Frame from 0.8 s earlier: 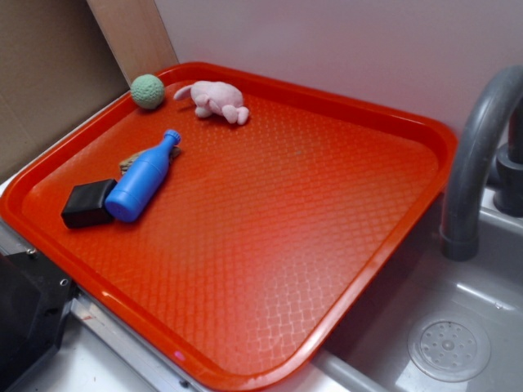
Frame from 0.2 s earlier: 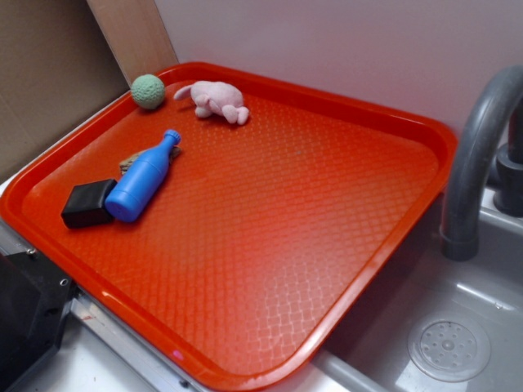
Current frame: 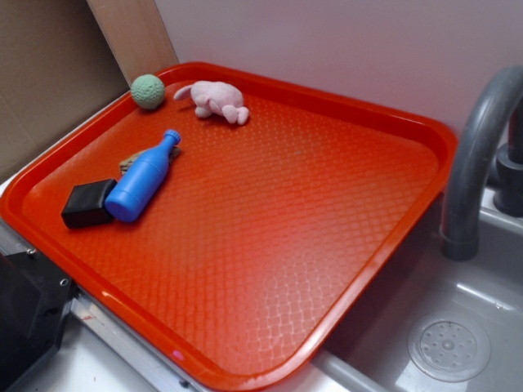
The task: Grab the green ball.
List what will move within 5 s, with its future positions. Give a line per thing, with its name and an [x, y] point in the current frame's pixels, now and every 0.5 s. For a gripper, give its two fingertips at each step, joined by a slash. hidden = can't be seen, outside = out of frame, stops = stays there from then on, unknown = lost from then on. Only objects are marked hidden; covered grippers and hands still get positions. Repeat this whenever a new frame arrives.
robot's right gripper: outside outside [52, 44]/[111, 38] [92, 59]/[148, 47] [108, 70]/[160, 61] [116, 78]/[165, 71] [115, 78]/[165, 71] [113, 77]/[161, 70] [119, 74]/[164, 69] [123, 80]/[160, 77] [135, 81]/[161, 80]

